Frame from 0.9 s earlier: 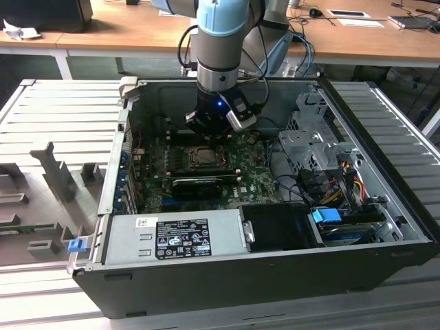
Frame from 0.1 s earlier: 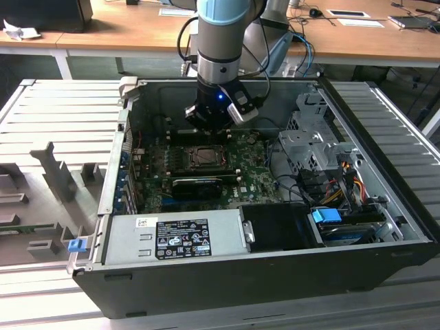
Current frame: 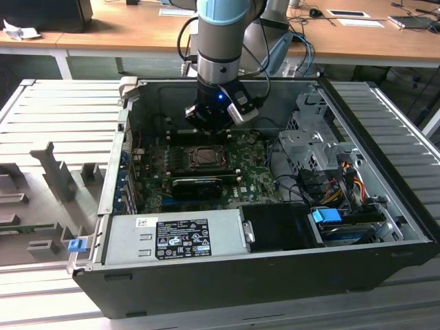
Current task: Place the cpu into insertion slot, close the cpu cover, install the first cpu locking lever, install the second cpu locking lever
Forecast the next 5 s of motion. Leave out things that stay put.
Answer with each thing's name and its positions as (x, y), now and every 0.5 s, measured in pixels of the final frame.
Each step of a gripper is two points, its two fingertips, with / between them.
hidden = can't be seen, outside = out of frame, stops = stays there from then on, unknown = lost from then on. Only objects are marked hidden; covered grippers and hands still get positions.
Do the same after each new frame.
gripper: (215, 147)/(215, 147) (215, 148)/(215, 148) (215, 148)/(215, 149) (216, 147)/(215, 147) (216, 150)/(216, 150) (217, 150)/(217, 150) (217, 146)/(217, 146) (219, 155)/(218, 155) (209, 167)/(208, 167) (206, 168)/(206, 168) (201, 170)/(201, 170)

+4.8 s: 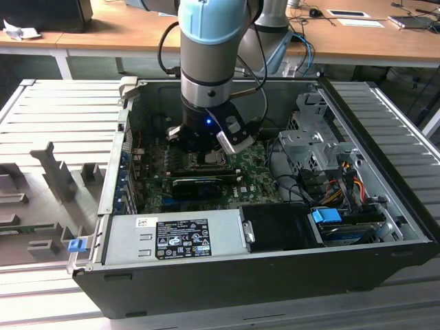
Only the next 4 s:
gripper: (204, 170)/(204, 170) (199, 172)/(199, 172) (199, 175)/(199, 176) (196, 176)/(195, 176) (194, 176)/(194, 176) (194, 176)/(193, 176) (192, 176)/(192, 176) stops

